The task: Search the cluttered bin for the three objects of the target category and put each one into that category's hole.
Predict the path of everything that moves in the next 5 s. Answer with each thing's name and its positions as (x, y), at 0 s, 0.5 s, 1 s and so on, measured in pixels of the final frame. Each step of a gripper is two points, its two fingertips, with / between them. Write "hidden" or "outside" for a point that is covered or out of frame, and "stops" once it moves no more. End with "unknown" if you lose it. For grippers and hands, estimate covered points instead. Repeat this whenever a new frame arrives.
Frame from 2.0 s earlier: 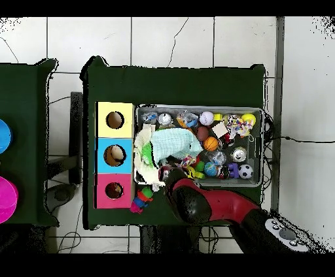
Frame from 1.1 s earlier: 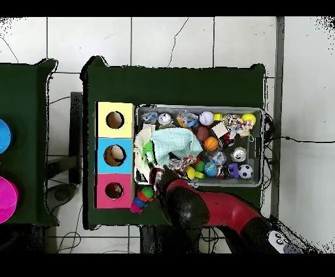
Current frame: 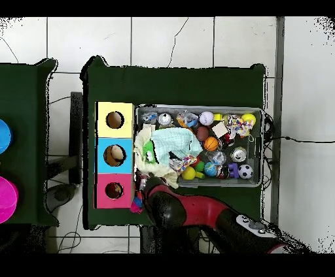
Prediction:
cream cloth: (152, 161) (151, 161) (152, 162) (158, 165) (163, 168) stops
polka-dot cloth: (183, 164) (182, 167) (184, 166) (190, 160) (194, 153) (193, 152) (192, 151) (193, 149) stops
yellow smiley ball: (188, 173) (189, 173) (190, 174) (192, 173) (198, 170) (202, 165) (202, 162) (204, 159) (207, 155) stops
gripper: (142, 172)/(151, 173) (144, 174)/(152, 175) (148, 172)/(157, 172) (162, 174)/(171, 173) (185, 176)/(194, 175) (190, 171)/(199, 170) (184, 167)/(192, 165) (188, 165)/(197, 164) (197, 162)/(206, 162) (199, 158)/(209, 157) (205, 155)/(214, 154)

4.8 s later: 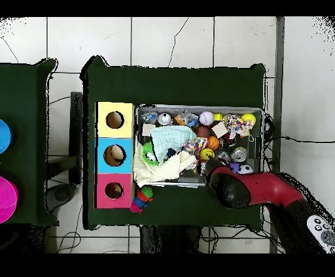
yellow plush toy: hidden hidden hidden hidden hidden (237, 131) (238, 134) (238, 136) hidden hidden (241, 139)
polka-dot cloth: (239, 126) (239, 126) (239, 126) (240, 125) (243, 121) (248, 119) (248, 119) (245, 118) (239, 121) (235, 127) (227, 132)
yellow smiley ball: (207, 155) (207, 155) (207, 155) (207, 155) (207, 155) (207, 155) (207, 155) (206, 157) (204, 162) (203, 163) (201, 164)
small orange basketball: (213, 143) (213, 143) (213, 143) (213, 143) (213, 143) (213, 143) (213, 143) (212, 145) (211, 151) (210, 153) (208, 155)
silver drink can: (228, 121) (228, 121) (228, 121) (228, 121) (228, 121) (228, 121) (228, 121) (227, 123) (221, 127) (219, 128) (214, 127)
pale wooden block: (219, 130) (219, 130) (219, 130) (219, 130) (219, 130) (219, 130) (219, 130) (218, 133) (216, 139) (215, 141) (213, 142)
gripper: (200, 157)/(210, 156) (210, 153)/(220, 153) (220, 142)/(229, 142) (224, 132)/(233, 131) (233, 120)/(242, 119) (244, 117)/(253, 116) (245, 118)/(254, 117) (240, 116)/(249, 115) (237, 118)/(242, 117) (234, 129)/(234, 129) (227, 134)/(227, 134)

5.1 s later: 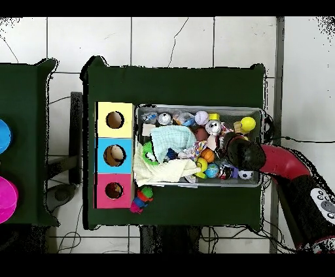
polka-dot cloth: (225, 133) (219, 135) (215, 136) (213, 140) (213, 143) stops
yellow smiley ball: (201, 165) (197, 169) (195, 171) (194, 173) stops
silver drink can: (213, 127) (209, 127) (205, 128) (197, 126) (194, 124) stops
gripper: (224, 135)/(224, 135) (216, 137)/(216, 137) (213, 138)/(213, 138) (205, 140)/(213, 140) (195, 147)/(204, 148) (203, 147)/(213, 148) (214, 146)/(225, 147) (236, 132)/(247, 133) (255, 129)/(265, 131) (249, 127)/(259, 129) (241, 127)/(251, 128)

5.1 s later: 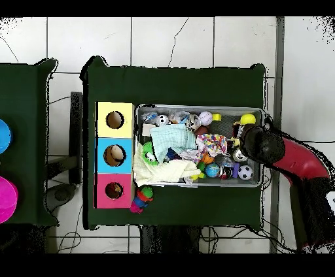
yellow plush toy: (239, 141) (238, 142) (237, 143) (238, 144) (239, 144) (239, 144) (236, 146) (234, 147) stops
gripper: (241, 127)/(251, 128) (241, 132)/(250, 134) (243, 142)/(252, 144) (243, 140)/(252, 142) (243, 136)/(251, 139) (242, 136)/(251, 138) (237, 138)/(246, 140) (232, 138)/(241, 140) (228, 138)/(237, 139) (231, 138)/(240, 139) (234, 145)/(243, 147)

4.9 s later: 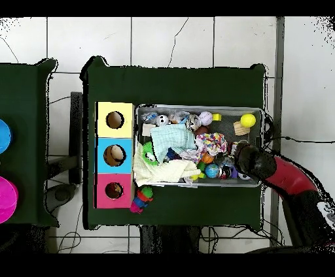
yellow plush toy: (234, 149) (234, 149) (235, 149) (236, 148) (242, 141) (242, 132) (230, 126) (205, 127) (189, 132) (172, 136) (152, 137)
gripper: (234, 146)/(243, 148) (234, 147)/(243, 148) (238, 147)/(240, 147) (241, 145)/(243, 145) (252, 132)/(254, 133) (253, 124)/(256, 124) (229, 121)/(231, 121) (206, 124)/(208, 124) (194, 129)/(196, 129) (179, 133)/(182, 134) (159, 130)/(161, 131)

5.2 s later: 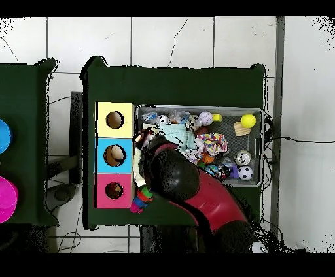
yellow plush toy: (143, 137) (118, 157) (111, 181) (114, 191) (114, 192) (114, 193) (114, 192) (106, 192) (92, 198) (86, 211) (89, 224)
gripper: (153, 131)/(155, 132) (132, 152)/(134, 153) (120, 174)/(122, 174) (126, 184)/(128, 185) (127, 185)/(129, 186) (127, 185)/(129, 186) (127, 184)/(128, 185) (115, 182)/(117, 183) (100, 189)/(102, 190) (94, 205)/(95, 206) (96, 216)/(98, 217)

